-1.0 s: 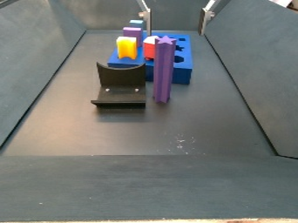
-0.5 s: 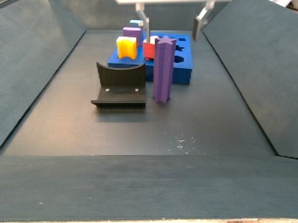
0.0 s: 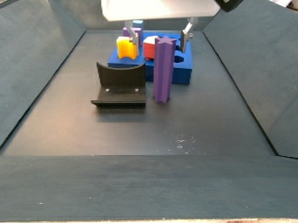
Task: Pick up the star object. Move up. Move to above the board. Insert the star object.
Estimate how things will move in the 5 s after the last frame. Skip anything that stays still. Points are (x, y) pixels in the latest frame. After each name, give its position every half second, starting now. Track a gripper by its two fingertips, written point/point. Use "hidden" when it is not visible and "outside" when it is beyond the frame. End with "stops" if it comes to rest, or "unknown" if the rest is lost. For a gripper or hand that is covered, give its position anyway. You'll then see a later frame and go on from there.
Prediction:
purple star peg: (163, 70) (160, 69) (159, 69) (165, 60) (174, 46) (183, 32) (205, 15) (193, 5) (174, 1) (177, 6) (180, 11)
gripper: (141, 54)/(180, 51) (151, 54)/(168, 53) (151, 53)/(168, 52) (151, 52)/(167, 51) (151, 33)/(169, 32) (170, 8)/(189, 7) outside outside outside outside outside

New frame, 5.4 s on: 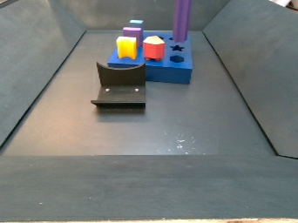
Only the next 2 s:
purple star peg: (183, 14) (181, 18) (180, 22) (179, 27) (177, 35)
gripper: outside (175, 4)/(189, 3) (175, 5)/(188, 4) (175, 12)/(188, 11) (173, 24)/(185, 23)

